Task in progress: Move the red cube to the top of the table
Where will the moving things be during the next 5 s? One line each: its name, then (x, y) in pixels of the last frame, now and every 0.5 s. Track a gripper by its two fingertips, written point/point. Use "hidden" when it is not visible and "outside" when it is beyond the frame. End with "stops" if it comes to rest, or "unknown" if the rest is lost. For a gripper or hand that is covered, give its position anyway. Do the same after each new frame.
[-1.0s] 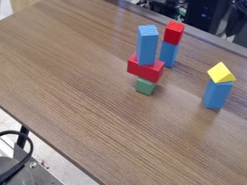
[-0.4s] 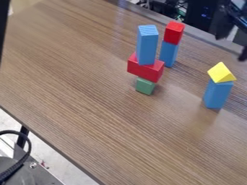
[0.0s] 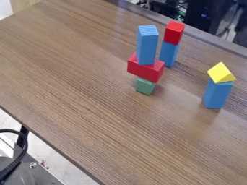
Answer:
red cube: (174, 33) (174, 33) (174, 33) (174, 33) (174, 33) (174, 33) (173, 33) (171, 33) (166, 22) (161, 0) hidden
black robot gripper: (213, 12)/(237, 30) outside outside (164, 8)/(191, 19) (162, 16)/(189, 27) (158, 16)/(186, 27) (158, 21)/(184, 31) (158, 28)/(180, 36) (156, 20)/(175, 25) (151, 0)/(172, 2) outside

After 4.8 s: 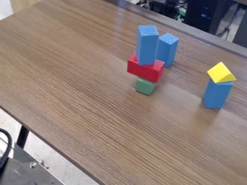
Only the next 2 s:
red cube: hidden hidden (194, 39) (211, 83) (211, 104)
black robot gripper: outside outside (178, 36)/(208, 46) (197, 80)/(224, 93) (198, 100)/(222, 114)

